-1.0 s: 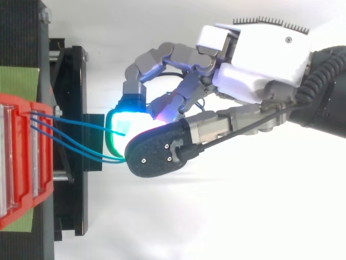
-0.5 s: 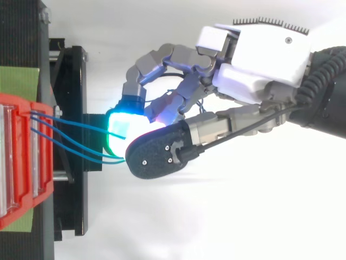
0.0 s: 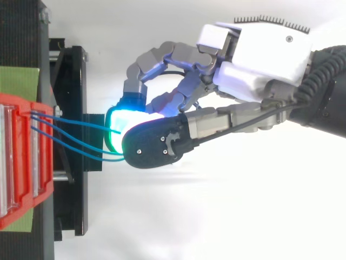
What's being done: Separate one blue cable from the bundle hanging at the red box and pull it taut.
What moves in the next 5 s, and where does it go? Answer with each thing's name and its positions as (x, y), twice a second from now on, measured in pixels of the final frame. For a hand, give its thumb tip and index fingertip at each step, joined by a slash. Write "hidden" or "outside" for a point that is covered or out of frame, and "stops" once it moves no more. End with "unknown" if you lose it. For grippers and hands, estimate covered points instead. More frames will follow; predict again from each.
blue cable: (102, 128) (104, 126) (108, 125) (110, 129) (109, 136) (109, 144) (109, 149) (109, 152) (110, 155) (112, 159) (113, 162)
blue cable: (98, 151) (98, 147) (102, 148) (104, 154) (103, 162) (103, 166) (103, 168) (103, 168) (103, 171) (103, 181) (109, 181)
blue cable: (99, 159) (99, 155) (107, 156) (110, 161) (108, 167) (107, 169) (107, 176) (106, 175) (109, 174) (111, 184) (112, 184)
five-fingered robot hand: (124, 148)/(118, 151) (130, 150)/(124, 150) (143, 151)/(138, 148) (149, 157)/(143, 153) (148, 168)/(139, 162) (147, 177)/(136, 170) (147, 182)/(137, 175) (148, 186)/(139, 178) (148, 189)/(138, 180) (148, 193)/(139, 183) (148, 196)/(139, 186)

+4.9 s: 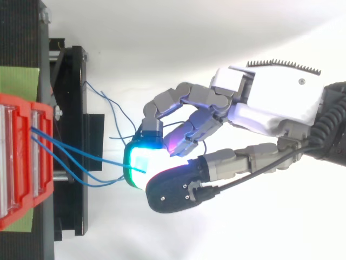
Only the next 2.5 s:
five-fingered robot hand: (148, 197)/(139, 186) (148, 194)/(139, 184) (150, 190)/(142, 180) stops

